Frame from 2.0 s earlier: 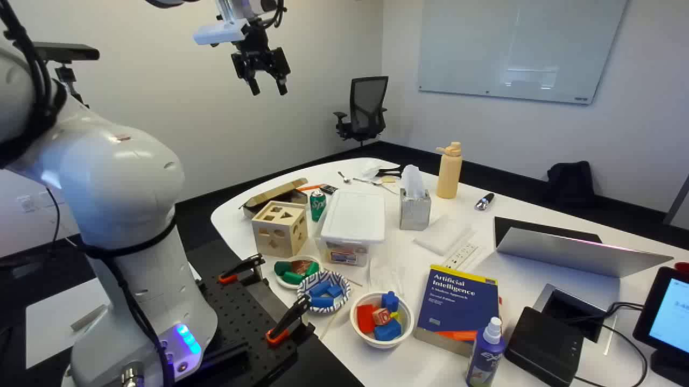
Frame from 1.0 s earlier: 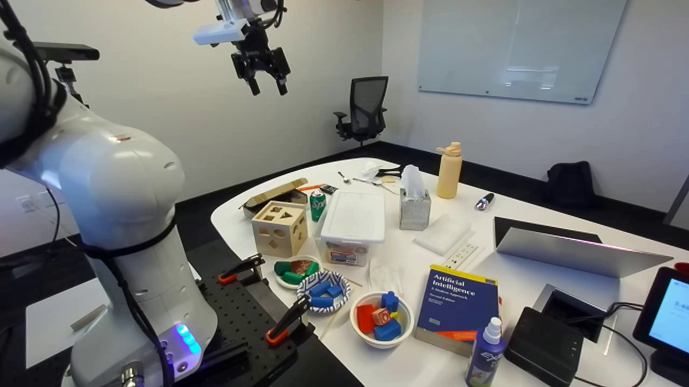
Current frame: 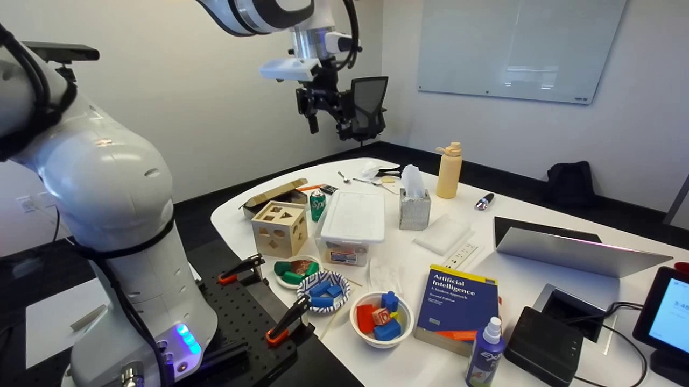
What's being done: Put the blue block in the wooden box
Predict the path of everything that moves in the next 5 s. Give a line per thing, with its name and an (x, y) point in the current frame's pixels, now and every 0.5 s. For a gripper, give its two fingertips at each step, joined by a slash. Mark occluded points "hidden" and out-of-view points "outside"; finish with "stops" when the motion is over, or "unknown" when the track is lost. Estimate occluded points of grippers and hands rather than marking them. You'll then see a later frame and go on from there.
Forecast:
blue block: (390, 302) (390, 302) (390, 302) (390, 302) (390, 302) (390, 302) (390, 302) (390, 302) (390, 302) (379, 289) (348, 252)
gripper: (344, 138)/(316, 132) (377, 196)/(349, 183) (392, 244)/(364, 225) (388, 279)/(361, 256) (387, 285)/(361, 262) (390, 306)/(366, 282) (400, 315)/(376, 291) (397, 312)/(381, 297) (396, 310)/(385, 300) (384, 295)/(373, 288) (354, 253)/(342, 251)

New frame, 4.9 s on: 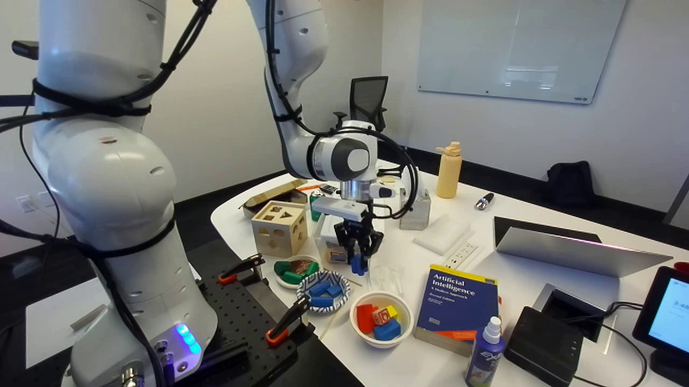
blue block: (360, 264) (315, 216) (297, 209) (280, 205) (267, 201) (271, 203) stops
gripper: (363, 266)/(352, 262) (322, 217)/(310, 215) (288, 202)/(276, 200) (276, 200)/(265, 198) (272, 202)/(262, 200) (282, 202)/(273, 200) (283, 204)/(274, 202) (278, 206)/(269, 204) stops

